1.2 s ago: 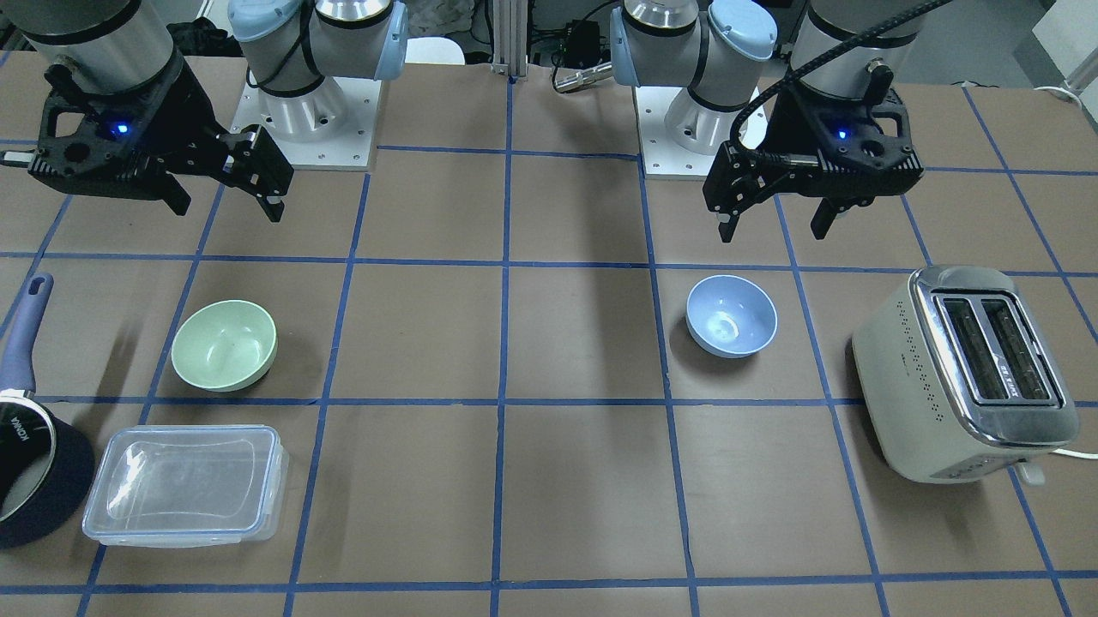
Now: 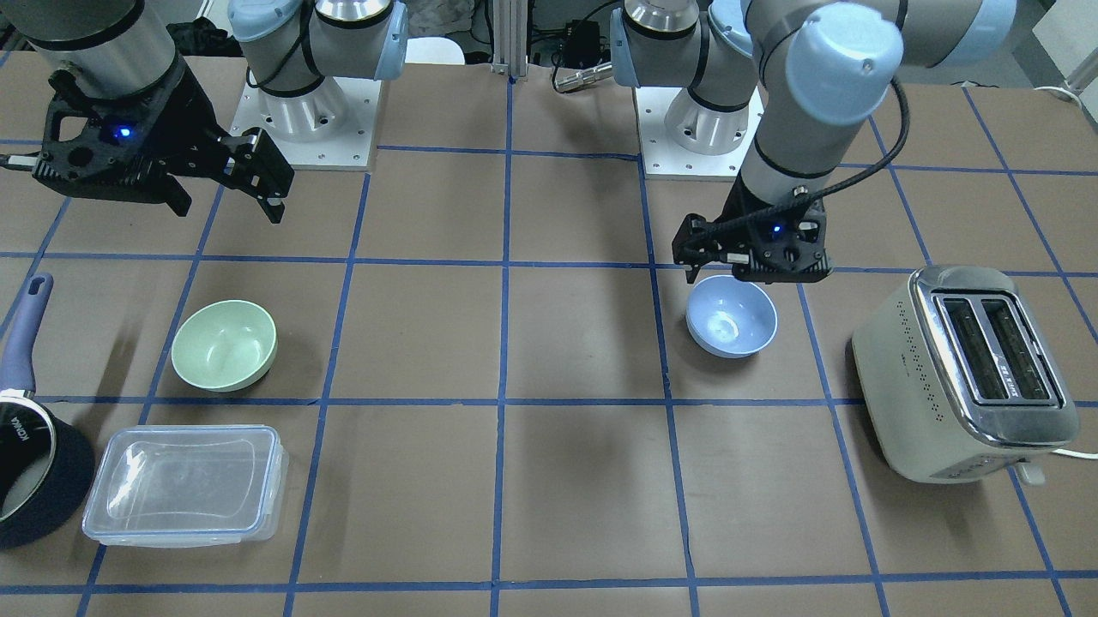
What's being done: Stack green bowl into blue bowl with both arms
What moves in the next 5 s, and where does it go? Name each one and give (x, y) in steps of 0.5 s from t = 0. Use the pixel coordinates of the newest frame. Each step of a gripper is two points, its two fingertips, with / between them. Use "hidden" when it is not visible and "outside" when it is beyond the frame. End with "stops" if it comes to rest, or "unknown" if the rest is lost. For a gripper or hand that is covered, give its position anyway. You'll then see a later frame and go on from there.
blue bowl: (731, 317) (731, 317) (732, 320) (732, 323) (668, 335) (585, 349) (512, 362) (508, 365) stops
green bowl: (225, 344) (225, 344) (225, 344) (225, 344) (226, 344) (227, 344) (229, 344) (238, 339) (248, 333) (330, 337) (432, 344)
robot's left gripper: (763, 276)/(692, 275) (720, 305)/(661, 304) (699, 309)/(661, 309) (685, 316)/(681, 316) (641, 328)/(638, 328) (510, 334)/(507, 335) (466, 363)/(463, 364) (508, 375)/(465, 380) (644, 342)/(566, 343) (779, 271)/(694, 265) (840, 244)/(751, 238)
robot's right gripper: (276, 215)/(191, 209) (273, 211)/(188, 205) (242, 236)/(158, 225) (160, 300)/(88, 285) (194, 329)/(132, 319) (217, 351)/(169, 342) (207, 348)/(195, 346) (183, 340)/(180, 339) (178, 328)/(175, 327) (288, 329)/(285, 328) (444, 333)/(441, 332)

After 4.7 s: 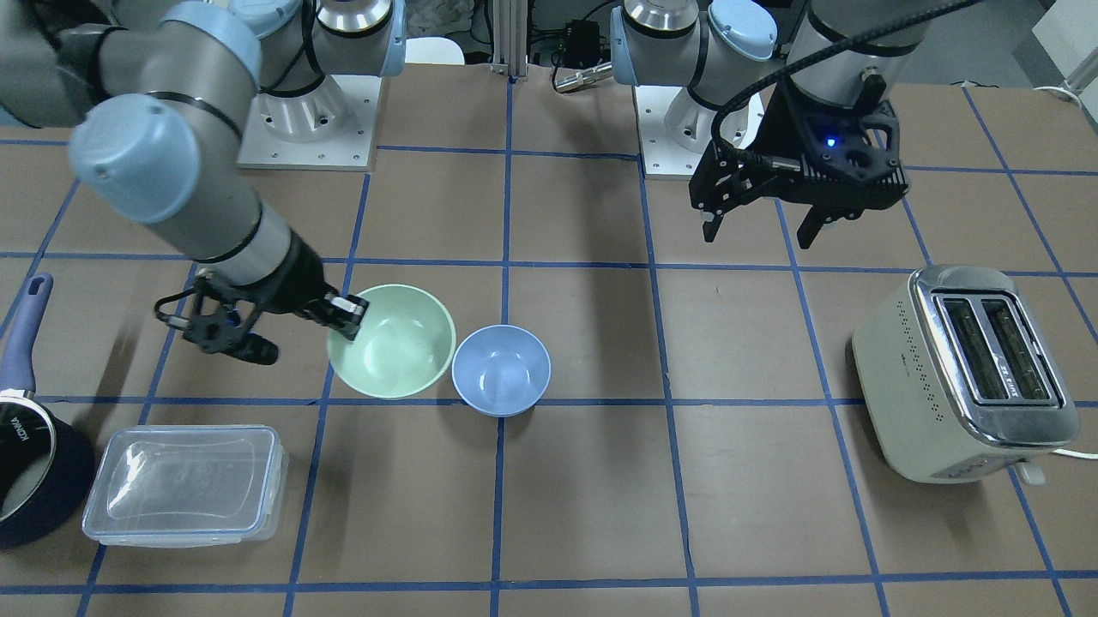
green bowl: (391, 341) (458, 346) (509, 351) (505, 356) (502, 361) stops
robot's left gripper: (797, 246)/(711, 240) (861, 241)/(771, 236) (860, 241)/(772, 238) (853, 241)/(766, 239) (842, 240)/(758, 242) (835, 242)/(750, 243) (831, 243)/(747, 245) (826, 244)/(743, 245) (810, 243)/(727, 243) stops
robot's right gripper: (355, 330)/(352, 329) (468, 340)/(464, 340) (470, 345)/(467, 345) (465, 348)/(461, 347) (475, 353)/(448, 347) (465, 352)/(404, 340) (368, 335)/(299, 327) (284, 274)/(205, 270) (265, 229)/(180, 223) (276, 223)/(189, 219) (281, 222)/(195, 218)

